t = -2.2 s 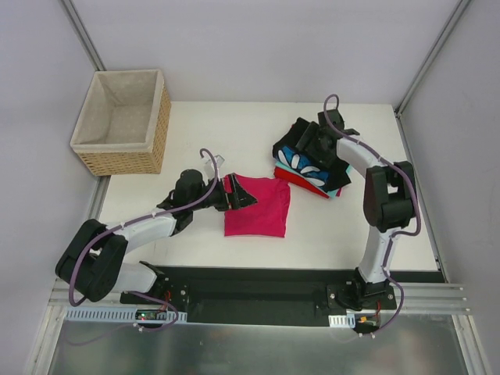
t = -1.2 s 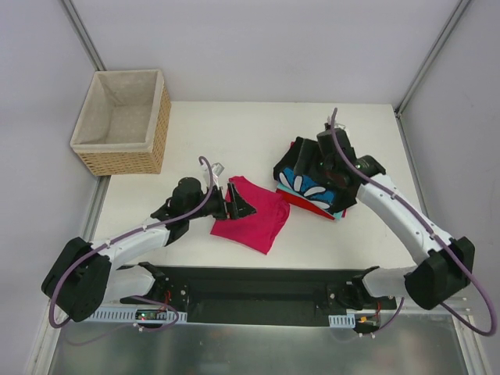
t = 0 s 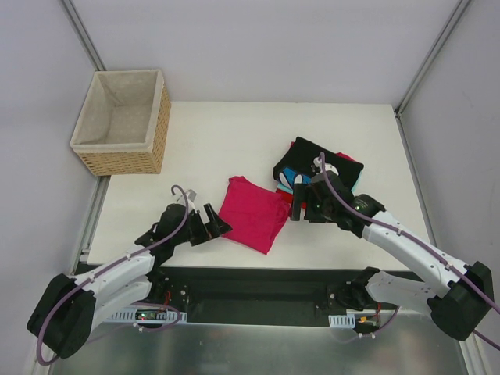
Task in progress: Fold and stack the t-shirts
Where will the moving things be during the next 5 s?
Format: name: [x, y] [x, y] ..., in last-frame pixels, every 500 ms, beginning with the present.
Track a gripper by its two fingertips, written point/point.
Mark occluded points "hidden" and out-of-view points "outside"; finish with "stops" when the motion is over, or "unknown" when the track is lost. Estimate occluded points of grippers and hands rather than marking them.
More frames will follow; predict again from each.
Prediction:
pink folded t-shirt: [252, 214] [252, 214] [251, 215] [251, 215] [249, 214] [244, 212] [243, 202] [249, 180] [275, 153] [299, 132] [303, 159]
robot's left gripper: [211, 234]/[230, 228] [218, 230]/[227, 226] [220, 230]/[220, 230] [220, 230]/[220, 230] [219, 230]/[220, 230] [218, 231]/[218, 231] [216, 223]/[216, 222] [219, 192]/[219, 192] [236, 164]/[237, 163] [260, 132]/[260, 132] [269, 161]/[270, 161]
robot's right gripper: [290, 213]/[314, 214] [288, 220]/[312, 221] [276, 218]/[297, 218] [264, 211]/[283, 212] [265, 207]/[282, 208] [269, 201]/[269, 201] [263, 189]/[263, 189] [273, 162]/[273, 162] [304, 139]/[304, 139] [332, 116]/[332, 116] [332, 154]/[332, 154]

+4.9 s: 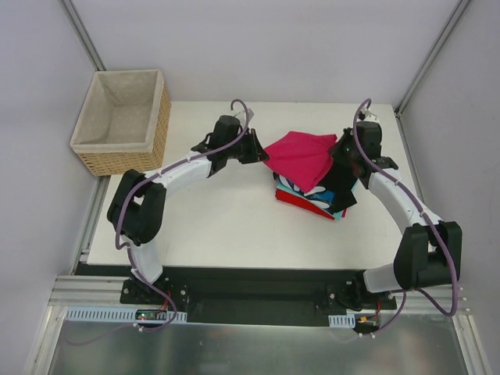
pink folded t-shirt: [302, 158] [311, 167] [316, 164] [316, 167] stops
robot's left gripper: [269, 157]/[269, 157] [280, 180]/[280, 180] [284, 172]/[284, 172] [285, 177]/[289, 177] [279, 178]/[298, 178] [260, 165]/[281, 164] [251, 159]/[272, 157] [250, 162]/[271, 159] [238, 174]/[260, 172] [214, 180]/[238, 179] [208, 183]/[232, 182]
robot's right gripper: [332, 150]/[332, 150] [341, 157]/[341, 157] [348, 154]/[348, 154] [344, 159]/[352, 163] [340, 137]/[362, 149] [311, 151]/[331, 161] [302, 179]/[322, 188] [310, 189]/[330, 197] [295, 149]/[317, 155] [285, 157]/[308, 160] [283, 156]/[307, 157]

